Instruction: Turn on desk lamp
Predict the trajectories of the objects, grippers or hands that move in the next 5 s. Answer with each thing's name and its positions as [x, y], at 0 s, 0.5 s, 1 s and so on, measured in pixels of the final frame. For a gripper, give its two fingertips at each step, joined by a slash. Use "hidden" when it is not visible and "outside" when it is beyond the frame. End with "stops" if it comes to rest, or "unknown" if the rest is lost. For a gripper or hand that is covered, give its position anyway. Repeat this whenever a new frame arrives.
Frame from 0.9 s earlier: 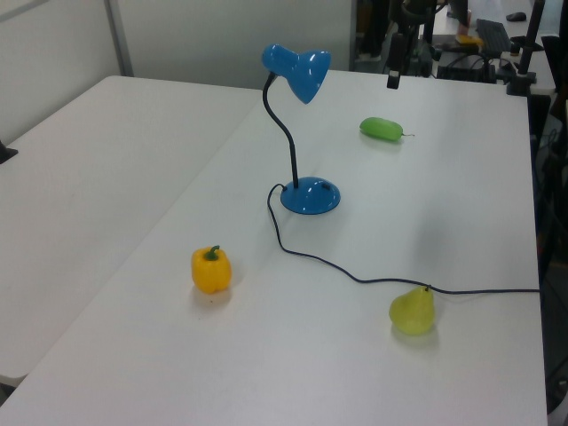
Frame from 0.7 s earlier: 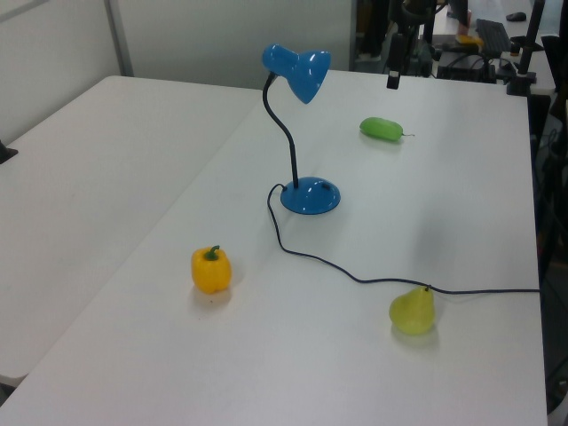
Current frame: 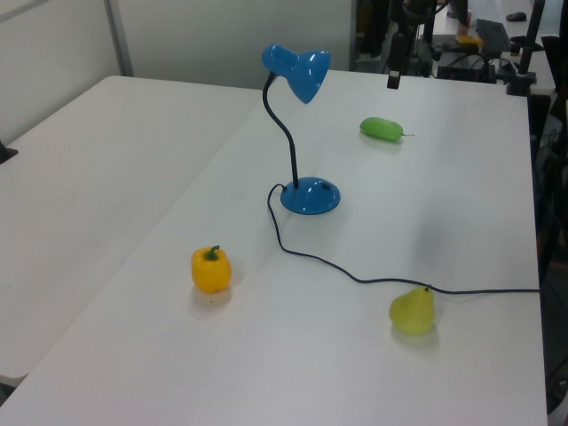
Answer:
gripper: [401, 75]/[393, 88] [395, 84]/[392, 89] [394, 97]/[394, 97] [389, 116]/[389, 117] [384, 156]/[384, 156] [364, 173]/[364, 173] [344, 184]/[344, 184] [330, 183]/[330, 183] [324, 184]/[324, 184] stops

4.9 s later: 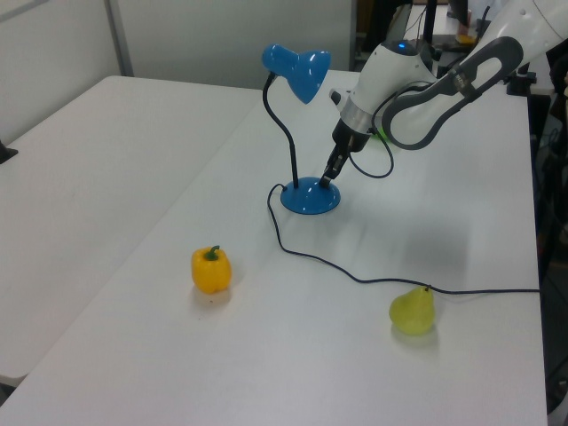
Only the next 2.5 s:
gripper: [323, 185]/[323, 185] [322, 185]/[322, 185] [322, 184]/[322, 184] [355, 180]/[354, 181] [401, 155]/[400, 165] [427, 92]/[421, 108]

